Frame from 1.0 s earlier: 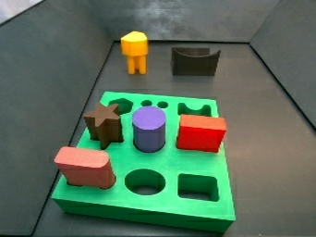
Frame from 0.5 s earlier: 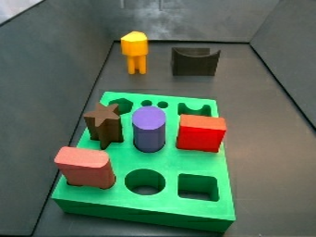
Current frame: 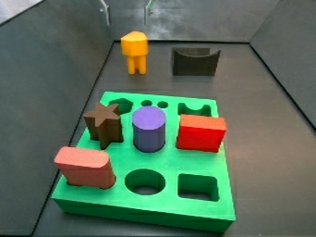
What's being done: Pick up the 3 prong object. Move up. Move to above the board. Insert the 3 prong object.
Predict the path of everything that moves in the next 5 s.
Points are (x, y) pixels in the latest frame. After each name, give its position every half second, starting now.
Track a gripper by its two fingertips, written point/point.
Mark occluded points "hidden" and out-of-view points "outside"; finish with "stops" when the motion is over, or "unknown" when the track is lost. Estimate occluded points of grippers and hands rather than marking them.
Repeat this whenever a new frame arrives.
orange three-prong peg: (135, 51) (135, 51) (135, 51) (135, 51) (134, 50) (134, 43) (133, 36) (135, 16) (137, 2) (138, 0) hidden
gripper: (146, 27)/(113, 27) (147, 40)/(116, 41) (149, 48)/(119, 49) (142, 49)/(128, 50) (141, 49)/(128, 50) (142, 49)/(128, 50) (141, 32)/(127, 33) (143, 13)/(128, 14) outside outside outside

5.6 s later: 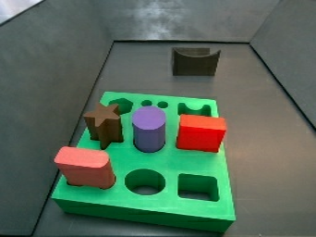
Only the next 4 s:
orange three-prong peg: hidden (149, 0) (152, 19) (156, 50) (155, 73) (155, 78) (155, 86) (155, 94) (156, 100)
gripper: outside outside (169, 2)/outside (166, 49)/(146, 42) (162, 77)/(149, 68) (160, 80)/(148, 71) (157, 81)/(145, 72) (160, 91)/(148, 82) (161, 105)/(148, 96)

